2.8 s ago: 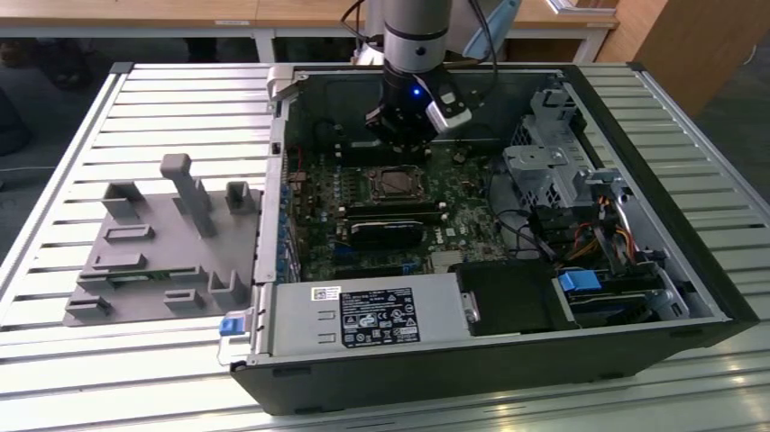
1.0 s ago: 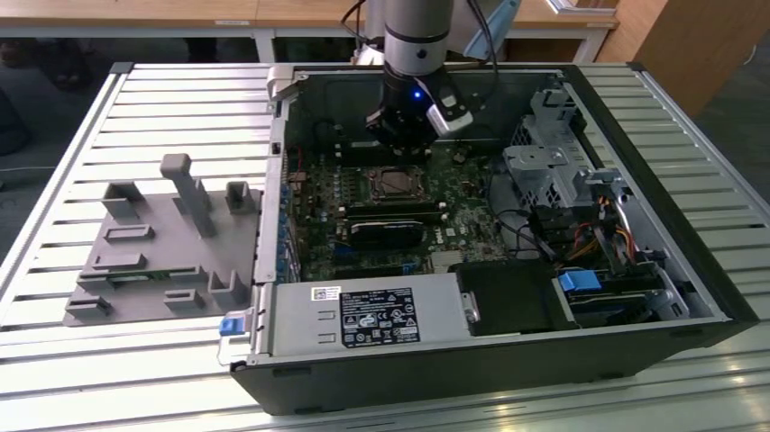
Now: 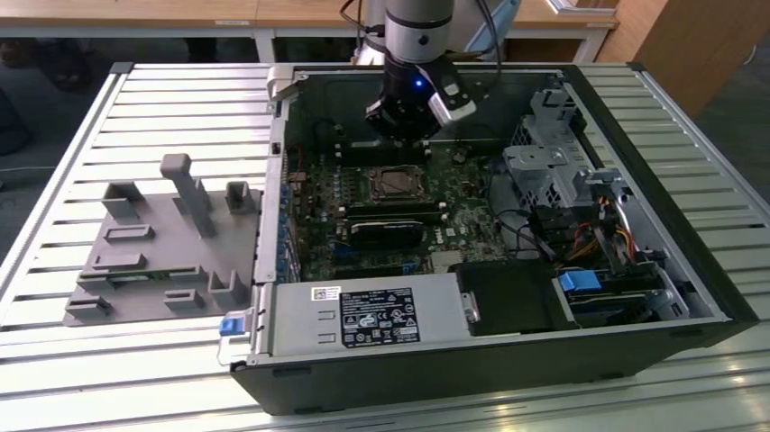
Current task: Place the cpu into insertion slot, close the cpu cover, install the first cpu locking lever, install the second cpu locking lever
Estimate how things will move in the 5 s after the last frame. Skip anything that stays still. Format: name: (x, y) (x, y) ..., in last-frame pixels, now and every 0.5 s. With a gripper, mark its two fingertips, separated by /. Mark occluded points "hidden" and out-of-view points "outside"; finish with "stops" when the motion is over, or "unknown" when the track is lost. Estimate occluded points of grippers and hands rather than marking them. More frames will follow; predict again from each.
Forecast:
gripper: (406, 158)/(406, 158) (407, 161)/(407, 161) (408, 167)/(407, 167) (408, 171)/(408, 171) (409, 176)/(409, 176) (410, 182)/(410, 182) (411, 184)/(410, 184) (411, 187)/(411, 187) (411, 189)/(411, 189) (405, 191)/(405, 191) (401, 190)/(400, 190)

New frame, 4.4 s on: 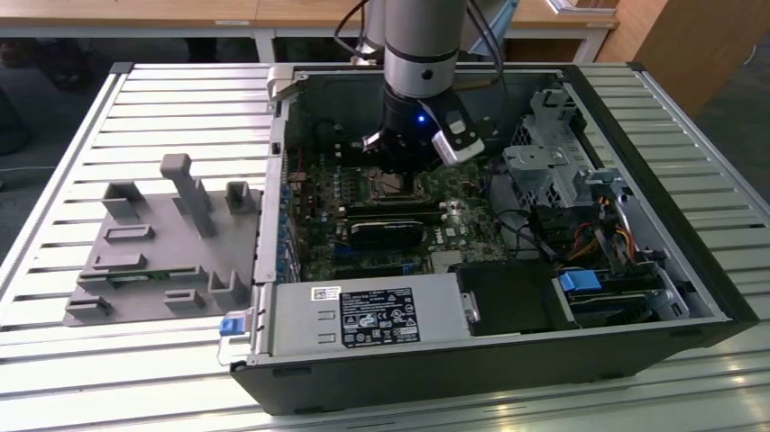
gripper: (406, 191)/(406, 191) (401, 190)/(401, 190) (397, 191)/(397, 191) (396, 194)/(396, 194) (393, 195)/(393, 195) (392, 198)/(391, 198) (391, 200)/(390, 200) (389, 202)/(389, 202) (385, 202)/(384, 202) stops

